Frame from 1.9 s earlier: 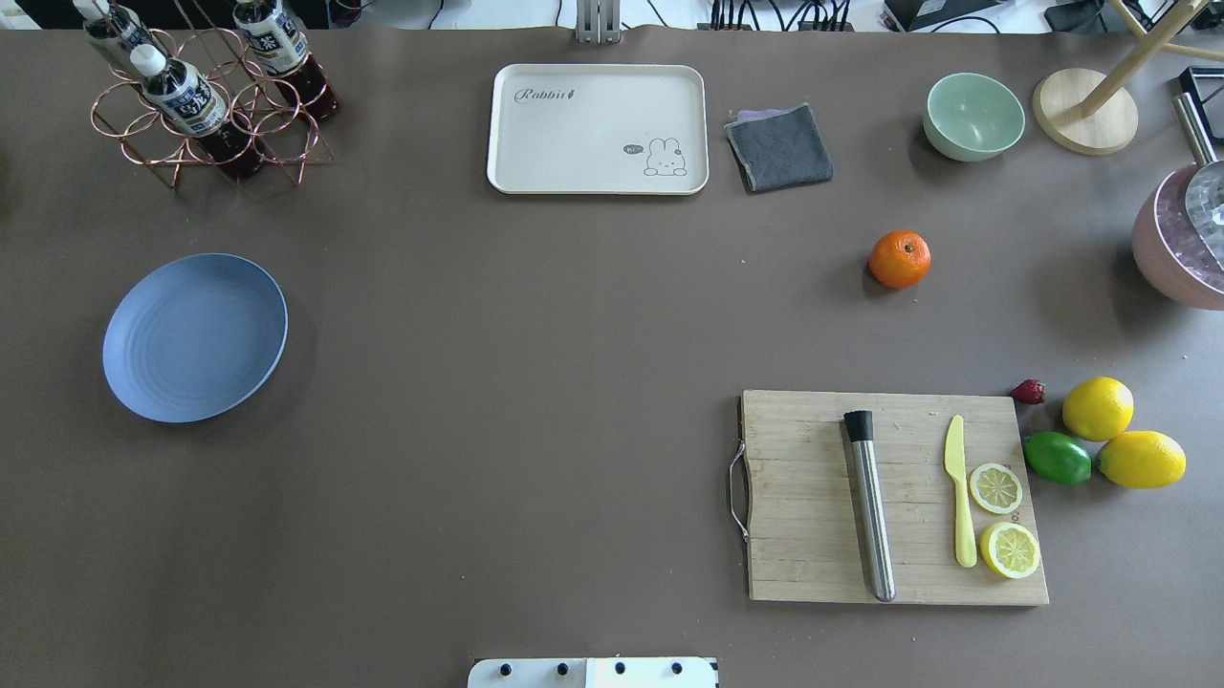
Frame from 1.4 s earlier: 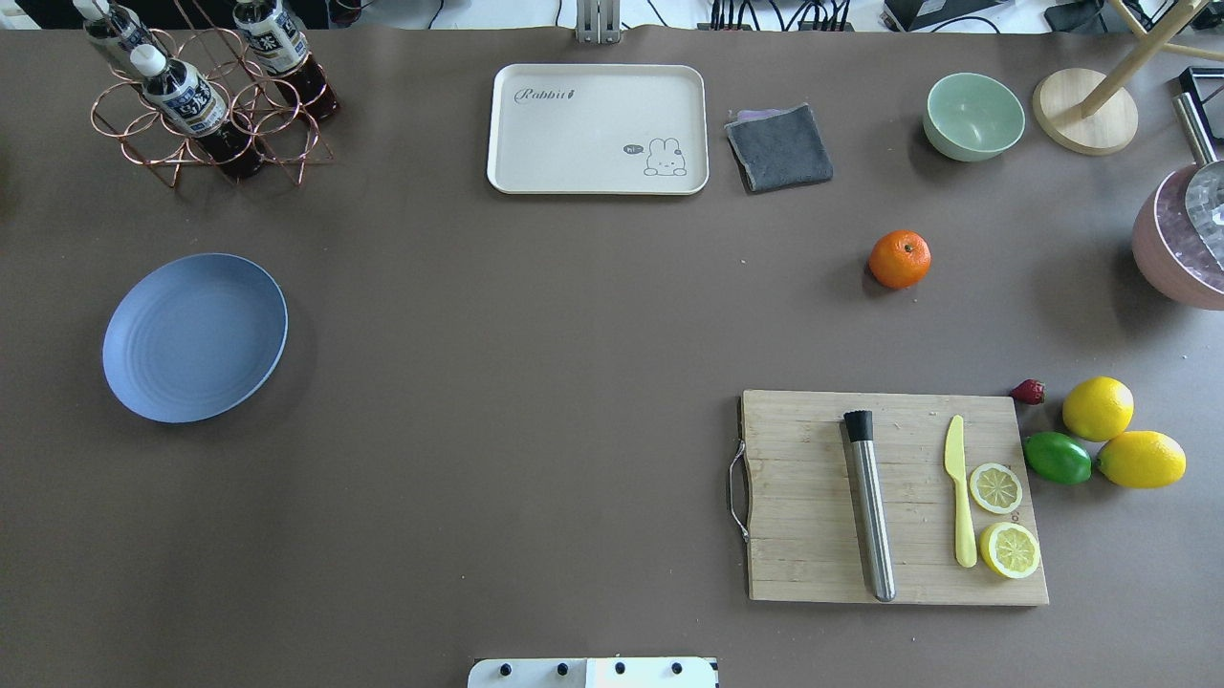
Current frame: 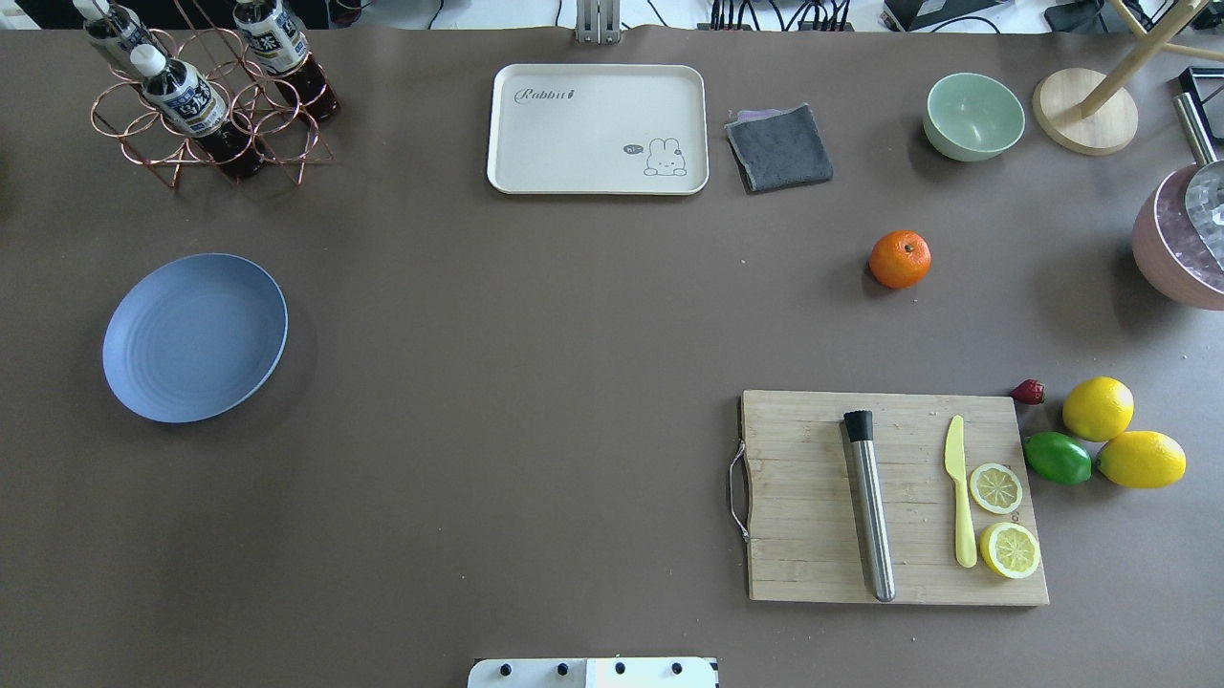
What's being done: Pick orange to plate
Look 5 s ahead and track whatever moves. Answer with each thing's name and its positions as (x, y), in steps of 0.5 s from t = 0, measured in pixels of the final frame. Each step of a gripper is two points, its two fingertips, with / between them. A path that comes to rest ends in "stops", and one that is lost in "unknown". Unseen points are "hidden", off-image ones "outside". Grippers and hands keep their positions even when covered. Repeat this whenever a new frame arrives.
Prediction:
blue plate: (195, 336) (195, 336) (195, 336) (195, 336) (195, 336) (199, 338) (196, 323) (233, 250) (385, 230) (524, 279) (600, 312)
robot's left gripper: outside outside outside (24, 291)/(81, 295) (88, 317)/(141, 320) (129, 333)/(166, 335) (135, 330)/(139, 330) (142, 257)/(144, 256) (291, 235)/(292, 234) (461, 304)/(463, 303) (509, 316)/(511, 315)
robot's right gripper: outside outside outside (1160, 266)/outside (1153, 262)/outside stops

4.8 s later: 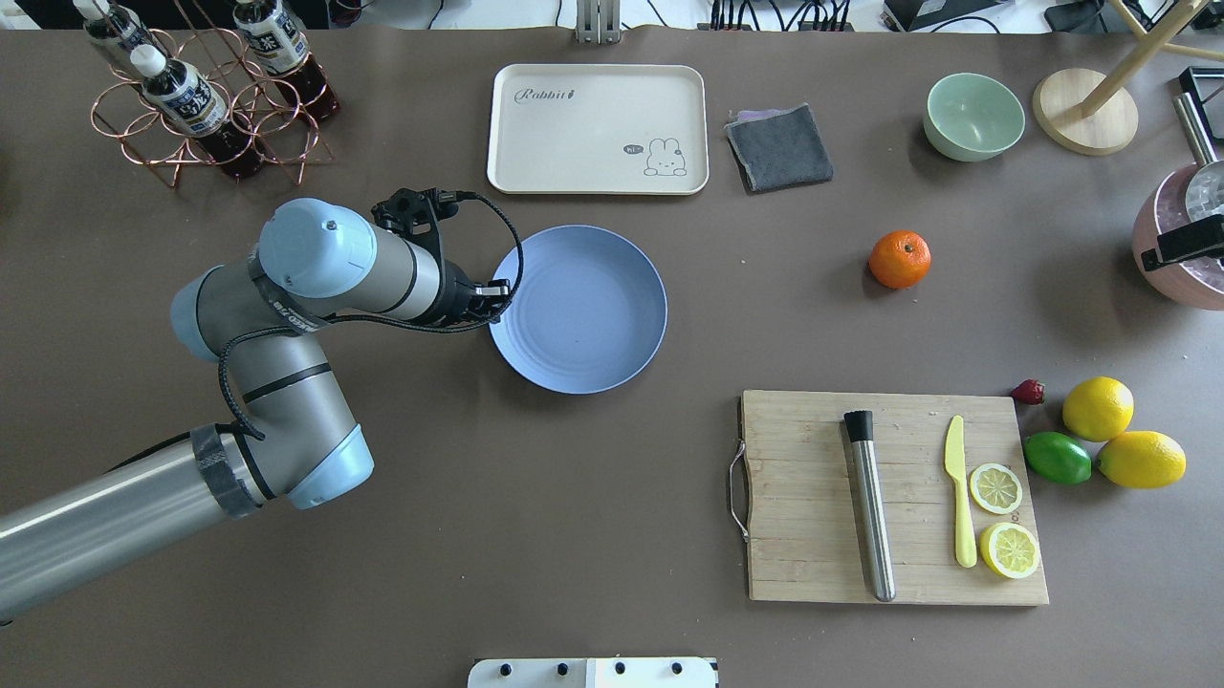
blue plate: (578, 310) (614, 314) stops
orange: (899, 258) (899, 258) (899, 258) (899, 258) (899, 258) (899, 258) (899, 258) (899, 258) (898, 258) (876, 248) (740, 253)
robot's left gripper: (490, 316)/(492, 315) (526, 319)/(529, 319) (454, 300)/(504, 292) (221, 215)/(282, 215) outside outside outside outside outside outside outside
robot's right gripper: (1150, 261)/(1221, 255) (1148, 259)/(1219, 253) (1129, 244)/(1200, 237) (1031, 215)/(1106, 208) (939, 213)/(1011, 205) (901, 229)/(971, 220) (872, 249)/(937, 243) (869, 260)/(933, 254) (866, 267)/(927, 260) (844, 253)/(897, 249) (695, 253)/(752, 261)

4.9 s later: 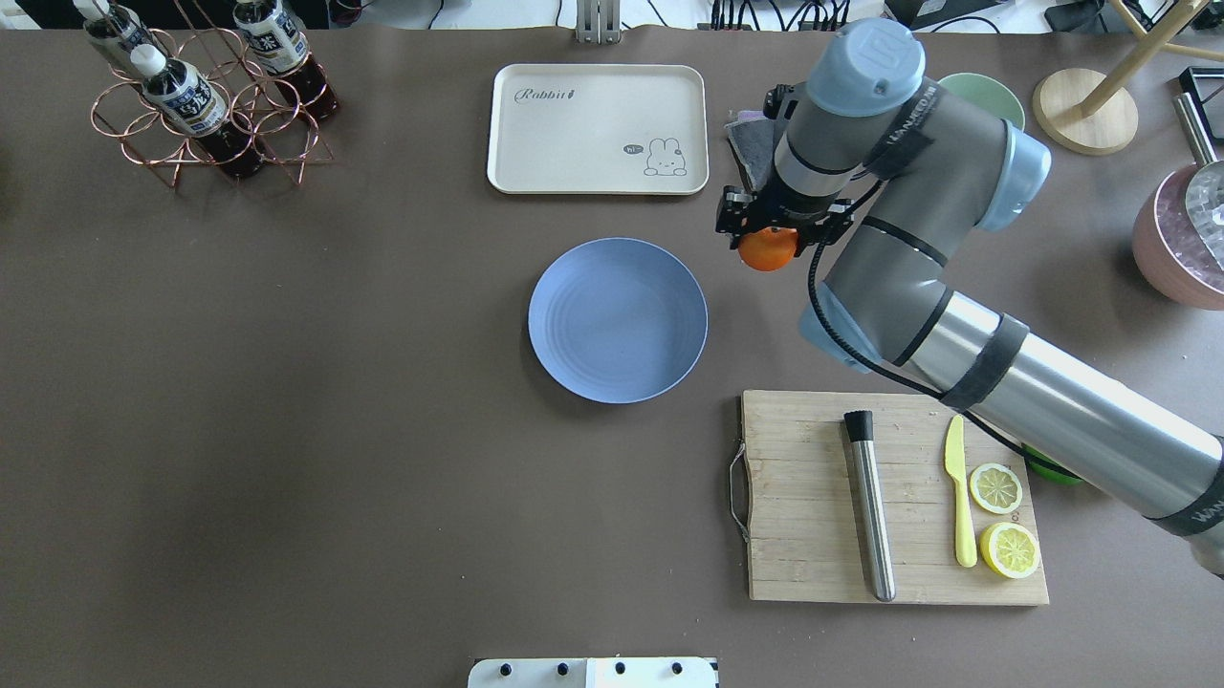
orange: (769, 241) (640, 294) (621, 310) (614, 319) stops
robot's right gripper: (734, 244)/(790, 250) (609, 293)/(665, 305) (598, 317)/(652, 327) (589, 313)/(654, 323) (623, 240)/(693, 251) (834, 148)/(912, 146) (1172, 166)/outside outside outside stops

